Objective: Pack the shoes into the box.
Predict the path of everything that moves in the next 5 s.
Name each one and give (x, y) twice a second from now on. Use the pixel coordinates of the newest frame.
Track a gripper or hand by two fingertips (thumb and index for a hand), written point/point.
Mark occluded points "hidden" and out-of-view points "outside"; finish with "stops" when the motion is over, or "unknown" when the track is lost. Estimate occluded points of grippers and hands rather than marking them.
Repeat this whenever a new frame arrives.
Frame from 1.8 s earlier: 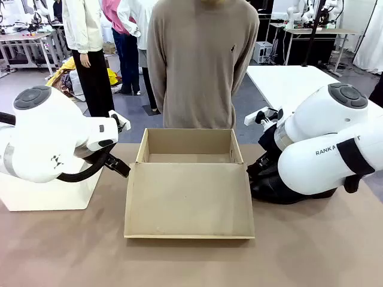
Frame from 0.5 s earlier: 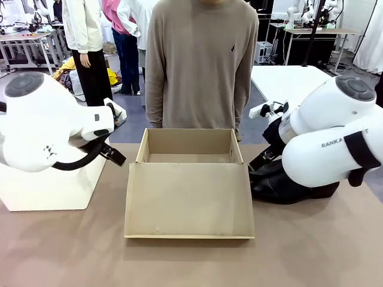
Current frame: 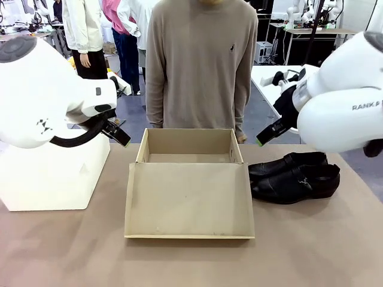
white tissue paper: (59, 157) (59, 157) (59, 157) (59, 157) (59, 157) (59, 157) (71, 136) (114, 100) (159, 105) (176, 115) (186, 146)
hand on the left: outside outside outside outside outside (95, 132)/(81, 138) (98, 108)/(92, 109) (109, 65)/(105, 67) outside (170, 67)/(157, 73) (184, 75)/(181, 78)
hand on the right: (238, 142)/(241, 145) (237, 142)/(241, 146) (237, 142)/(241, 146) (238, 142)/(241, 146) (238, 142)/(242, 146) (238, 142)/(244, 146) (220, 120)/(224, 127) (189, 85)/(185, 97) (200, 92)/(195, 103) (218, 122)/(221, 127) (224, 151)/(235, 152)
robot's left gripper: (126, 145)/(106, 131) (124, 126)/(105, 111) (121, 102)/(105, 84) (122, 85)/(110, 69) (123, 82)/(112, 68) stops
robot's right gripper: (280, 132)/(258, 143) (278, 122)/(256, 133) (278, 105)/(260, 117) (275, 95)/(263, 109) (275, 95)/(264, 109) (275, 95)/(264, 109) (284, 92)/(276, 108) (304, 90)/(303, 109) (308, 94)/(310, 112) (308, 94)/(309, 112) (310, 97)/(312, 115)

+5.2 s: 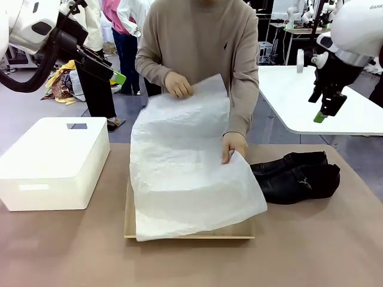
white tissue paper: (189, 167) (190, 179) (190, 181) stops
hand on the left: (192, 91)/(190, 94) (196, 99)/(197, 105) (189, 142)/(182, 162) (190, 179)/(178, 200) (186, 182)/(175, 207) (175, 185)/(165, 207) (177, 146)/(169, 167) (181, 113)/(175, 130) (179, 103)/(175, 113) (173, 114)/(169, 123) (167, 125)/(163, 133)
hand on the right: (224, 163)/(238, 163) (196, 112)/(203, 127) (190, 133)/(196, 155) (191, 143)/(199, 162) (184, 159)/(191, 169) (180, 160)/(185, 168) (189, 139)/(194, 150) (202, 122)/(205, 133) (210, 116)/(212, 123) (221, 124)/(222, 130) (231, 131)/(232, 137)
robot's right gripper: (312, 104)/(316, 122) (311, 118)/(319, 133) (308, 120)/(316, 133) (308, 120)/(315, 134) (306, 131)/(313, 144) (302, 139)/(308, 152) (302, 144)/(307, 156) (300, 150)/(306, 162) (299, 155)/(306, 167) (301, 160)/(303, 166) (302, 163)/(302, 164)

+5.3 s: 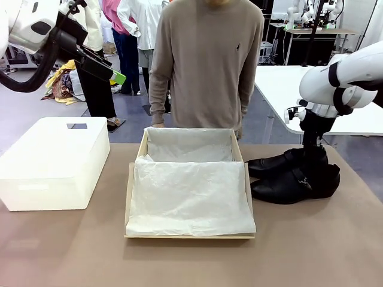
black leather shoe: (289, 164) (291, 140) (286, 123) (278, 121) (277, 122) (263, 122) (232, 122) (204, 128) (198, 134) (194, 143) (193, 149)
robot's right gripper: (304, 160)/(304, 160) (309, 138)/(309, 138) (305, 118)/(305, 119) (297, 117)/(297, 118) (297, 118)/(298, 119) (286, 119)/(286, 120) (250, 121)/(250, 121) (225, 126)/(225, 127) (218, 132)/(218, 133) (215, 141)/(215, 142) (213, 147)/(213, 147)

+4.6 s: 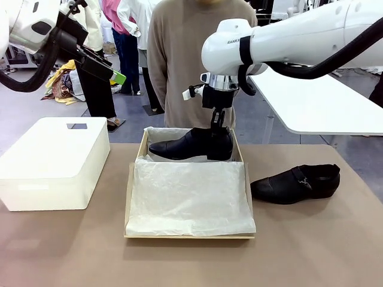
black leather shoe: (193, 145) (193, 150) (193, 155) (194, 159) (195, 164) (195, 164) (195, 164) (195, 164) (196, 161) (196, 158) (197, 155)
hand on the right: outside outside outside outside outside outside outside (239, 140)/(243, 144) (227, 143)/(230, 148) (216, 146)/(217, 152) (205, 148)/(203, 155)
robot's right gripper: (214, 143)/(214, 143) (213, 147)/(213, 148) (212, 153)/(212, 154) (213, 156)/(213, 157) (214, 149)/(211, 155) (215, 134)/(211, 144) (217, 132)/(214, 143) (230, 115)/(227, 127) (260, 110)/(262, 122) (287, 113)/(292, 128) (297, 125)/(303, 140)

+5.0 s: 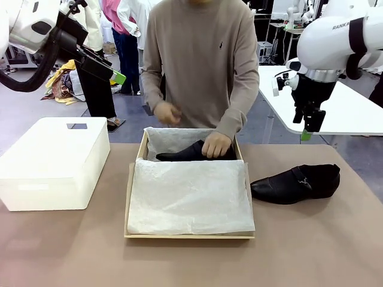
white tissue paper: (190, 183) (190, 183) (190, 183) (190, 182) (189, 173) (190, 183) (190, 186) stops
black leather shoe: (197, 155) (192, 145) (194, 149) (194, 151) (194, 151) (193, 153) hidden hidden hidden hidden hidden
hand on the left: (181, 114)/(178, 122) (177, 137)/(175, 160) (171, 128)/(162, 136) (164, 123)/(154, 128) (159, 103)/(152, 112) (149, 129)/(159, 147) (187, 140)/(183, 152) (178, 147)/(173, 159) (175, 141)/(170, 150) (174, 131)/(168, 136) outside
hand on the right: (205, 148)/(203, 155) (196, 135)/(200, 142) (203, 142)/(202, 152) (205, 141)/(200, 155) (207, 132)/(200, 146) (223, 126)/(231, 130) (199, 145)/(197, 157) (201, 152)/(208, 161) (216, 149)/(223, 156) (235, 144)/(239, 148) outside
robot's right gripper: (297, 125)/(303, 140) (297, 124)/(303, 140) (297, 125)/(303, 141) (311, 135)/(318, 150) (314, 144)/(323, 161) (313, 152)/(321, 168) (312, 152)/(321, 168) (311, 156)/(320, 172) (309, 159)/(317, 175) (307, 164)/(315, 179) (306, 170)/(313, 183)

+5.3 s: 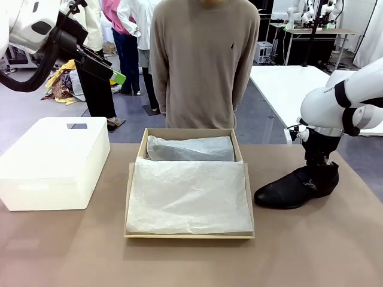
black leather shoe: (297, 187) (294, 181) (300, 167) (307, 146) (304, 136) (303, 136) (293, 130) (276, 117) (250, 118) (245, 120) (245, 120)
robot's right gripper: (308, 176)/(312, 184) (311, 180)/(312, 181) (318, 167)/(318, 168) (329, 149)/(329, 150) (324, 141)/(324, 142) (324, 145)/(324, 145) (318, 139)/(318, 139) (294, 129)/(292, 129) (266, 129)/(263, 129) (260, 131)/(258, 131) (260, 131)/(258, 131)

